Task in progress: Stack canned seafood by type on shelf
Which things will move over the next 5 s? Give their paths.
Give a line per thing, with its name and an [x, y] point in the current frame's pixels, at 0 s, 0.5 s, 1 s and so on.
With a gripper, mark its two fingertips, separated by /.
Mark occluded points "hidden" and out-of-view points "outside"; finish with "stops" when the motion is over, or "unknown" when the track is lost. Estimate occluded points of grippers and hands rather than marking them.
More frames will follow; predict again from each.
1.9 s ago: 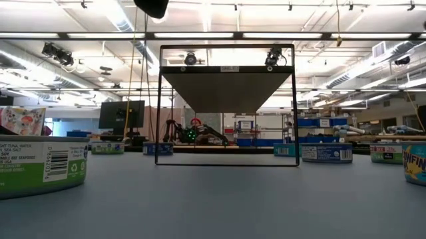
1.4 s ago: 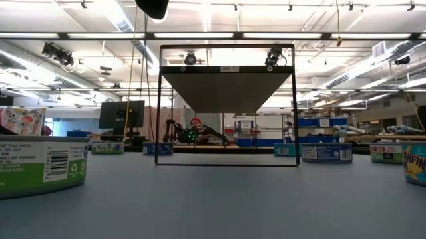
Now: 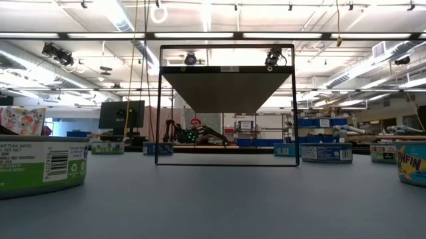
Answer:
white and green Bumble Bee can: hidden hidden hidden hidden hidden hidden hidden hidden [414, 88] [390, 60] [339, 36]
robot's right gripper: outside outside outside outside outside outside outside outside outside [405, 12]/[405, 12] [341, 4]/[341, 4]

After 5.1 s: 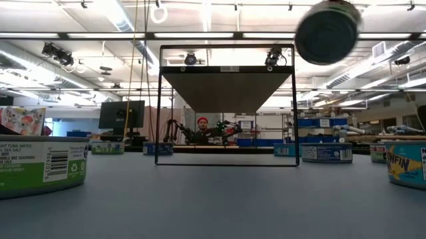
white and green Bumble Bee can: [328, 33] [294, 45] [261, 57] [241, 64] [235, 64] [218, 65] [214, 66] [214, 66] [214, 66] [212, 66] hidden
robot's left gripper: outside outside outside outside [192, 39]/[192, 39] [195, 34]/[195, 34] [199, 41]/[199, 41] [197, 46]/[197, 46] [208, 49]/[208, 49] [205, 68]/[205, 68] [200, 76]/[200, 76]
robot's right gripper: [328, 1]/[328, 1] [260, 13]/[260, 13] [239, 29]/[239, 29] [263, 56]/[263, 56] [259, 63]/[259, 63] [236, 61]/[236, 61] [236, 67]/[236, 67] [231, 63]/[231, 63] [226, 57]/[226, 57] [224, 57]/[224, 57] [228, 61]/[228, 61]

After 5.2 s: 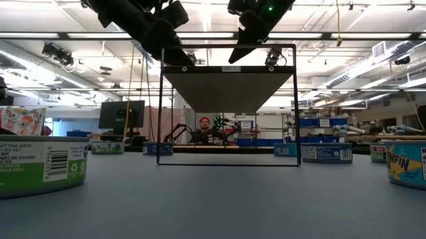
robot's left gripper: [197, 74]/[197, 74] [195, 72]/[195, 72] [192, 52]/[192, 52] [185, 60]/[185, 60] [184, 56]/[184, 56] [194, 39]/[194, 39] [191, 28]/[191, 28] [190, 26]/[190, 26] [181, 43]/[181, 43] [161, 85]/[161, 85] [150, 112]/[150, 112]
robot's right gripper: [229, 62]/[229, 62] [229, 61]/[229, 61] [225, 59]/[225, 59] [226, 67]/[226, 67] [226, 66]/[226, 66] [236, 70]/[236, 70] [265, 53]/[265, 53] [272, 51]/[272, 51] [267, 54]/[267, 54] [266, 58]/[266, 58] [267, 59]/[267, 59]

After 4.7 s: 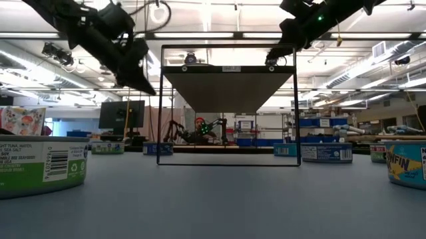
robot's left gripper: [155, 94]/[155, 94] [147, 114]/[147, 114] [132, 116]/[132, 116] [97, 117]/[97, 116] [78, 117]/[77, 116] [72, 112]/[71, 112] [71, 122]/[70, 123] [71, 136]/[71, 138] [69, 144]/[69, 145] [70, 134]/[70, 134] [84, 95]/[84, 95]
robot's right gripper: [267, 58]/[267, 58] [266, 58]/[266, 58] [261, 53]/[262, 53] [263, 55]/[263, 55] [263, 55]/[263, 55] [262, 53]/[262, 53] stops

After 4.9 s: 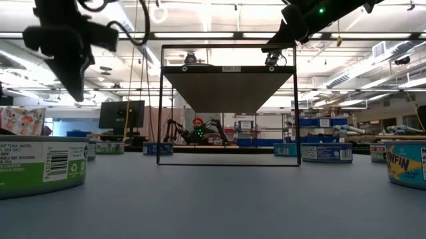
white and blue tuna can: [73, 150] [73, 150] [73, 150] [74, 150] [75, 146] [71, 133] [76, 108] [107, 71] [135, 32] [156, 16] [173, 21]
robot's left gripper: [80, 101]/[80, 101] [75, 108]/[71, 107] [75, 132]/[69, 135] [72, 145]/[67, 150] [64, 145]/[64, 145] [63, 120]/[63, 120] [51, 87]/[51, 87] [88, 41]/[88, 41] outside outside outside
robot's right gripper: [261, 51]/[261, 51] [261, 49]/[261, 49] [261, 49]/[261, 49] [261, 49]/[261, 49] [261, 49]/[261, 49] [257, 42]/[257, 42] [257, 40]/[257, 40] [260, 29]/[260, 29] outside outside outside/[190, 6]

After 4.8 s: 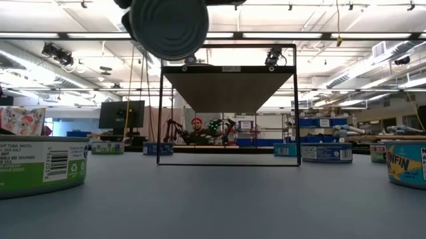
white and blue tuna can: [169, 22] [179, 19] [189, 15] [210, 16] [230, 17] [240, 37] hidden hidden hidden hidden hidden
robot's right gripper: outside/[191, 2] [191, 9]/[188, 16] [198, 6]/[194, 12] outside outside [242, 51]/[242, 45] [239, 88]/[238, 81] [238, 94]/[237, 86] [237, 95]/[237, 86] [237, 98]/[238, 88] [234, 100]/[236, 92]

